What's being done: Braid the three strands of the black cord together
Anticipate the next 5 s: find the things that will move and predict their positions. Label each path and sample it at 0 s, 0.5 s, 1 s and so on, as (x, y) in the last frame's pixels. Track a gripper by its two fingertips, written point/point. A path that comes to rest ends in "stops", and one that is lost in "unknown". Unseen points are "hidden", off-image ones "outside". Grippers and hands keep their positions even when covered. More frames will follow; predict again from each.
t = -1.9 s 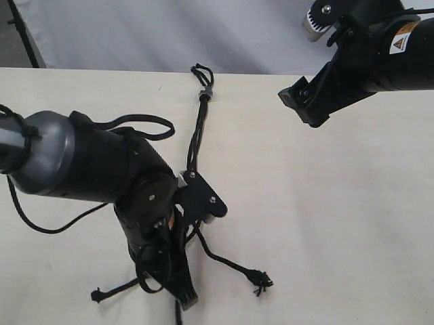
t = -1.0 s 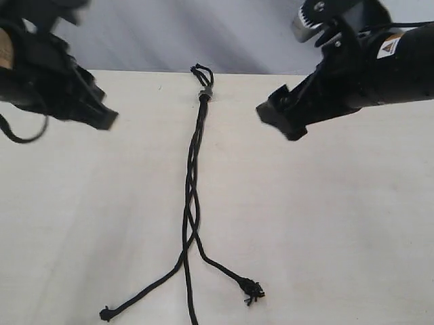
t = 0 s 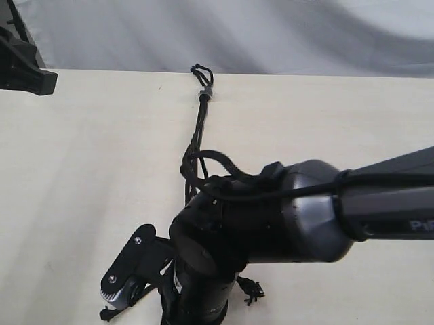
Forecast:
black three-strand cord: (191, 210) (172, 205) (159, 191) (164, 197) (169, 202) stops
robot's left gripper: (39, 56)/(40, 56) (39, 56)/(40, 56) (38, 56)/(39, 57) (38, 57)/(38, 58) (38, 57)/(38, 58) (38, 57)/(38, 58) (38, 57)/(38, 58) (38, 57)/(38, 58) (38, 57)/(38, 58) outside/(1, 41) outside
robot's right gripper: outside/(204, 294) (195, 294)/(195, 291) (199, 246)/(199, 244) (198, 301)/(198, 299) (199, 282)/(199, 279) (199, 298)/(196, 252) (188, 163)/(221, 81) (258, 13)/outside (257, 15)/outside stops

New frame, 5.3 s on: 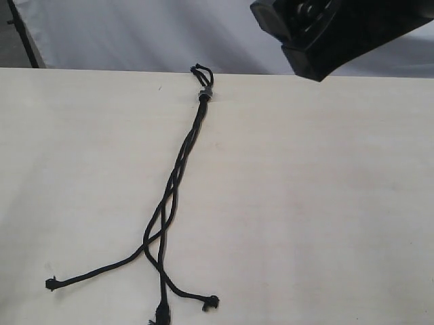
robot's right gripper: (259, 13)/outside (259, 13)/outside (259, 13)/outside (259, 13)/outside (259, 13)/outside (259, 13)/outside (292, 86)/(382, 35) (294, 289)/(346, 223) outside/(331, 264) (417, 173)/outside (422, 209)/outside

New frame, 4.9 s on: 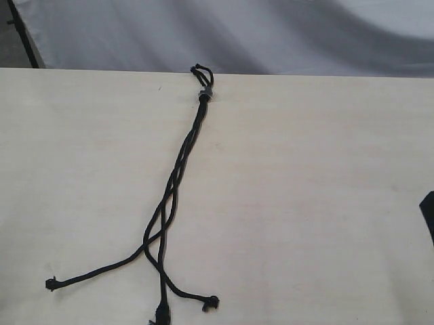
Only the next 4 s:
robot's right gripper: (430, 199)/outside (419, 213)/outside outside outside stops

